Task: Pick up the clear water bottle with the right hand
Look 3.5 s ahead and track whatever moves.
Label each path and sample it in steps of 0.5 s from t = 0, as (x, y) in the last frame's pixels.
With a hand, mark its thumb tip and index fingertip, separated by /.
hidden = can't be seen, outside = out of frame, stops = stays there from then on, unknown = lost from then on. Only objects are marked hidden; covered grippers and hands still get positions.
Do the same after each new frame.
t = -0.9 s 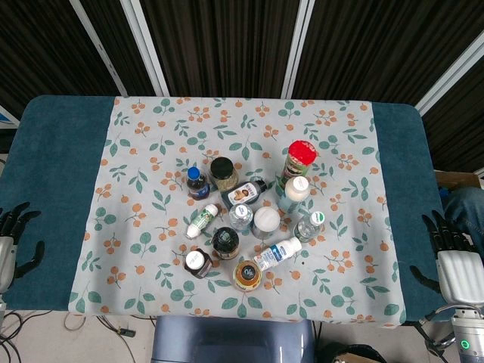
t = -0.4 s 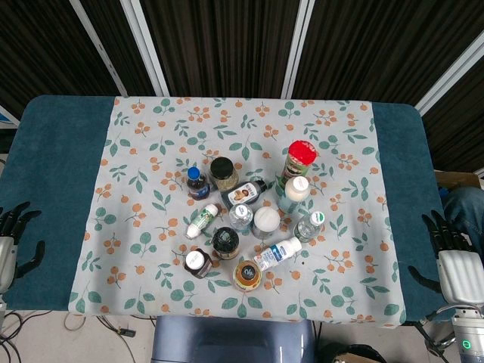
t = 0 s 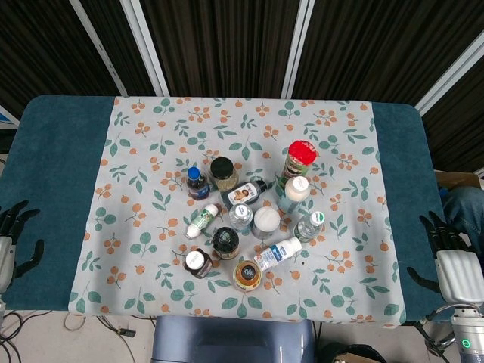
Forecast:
clear water bottle with white-green cap: (309, 227) (309, 227) (309, 227) (309, 227) (309, 227) (310, 229) (315, 229) (352, 211)
right robot hand: (408, 268)/(420, 216) (386, 266)/(394, 214) (346, 253)/(353, 200) (321, 247)/(327, 199) (309, 246)/(309, 208) (306, 241)/(305, 215) (311, 239)/(309, 215) (347, 222)/(346, 197)

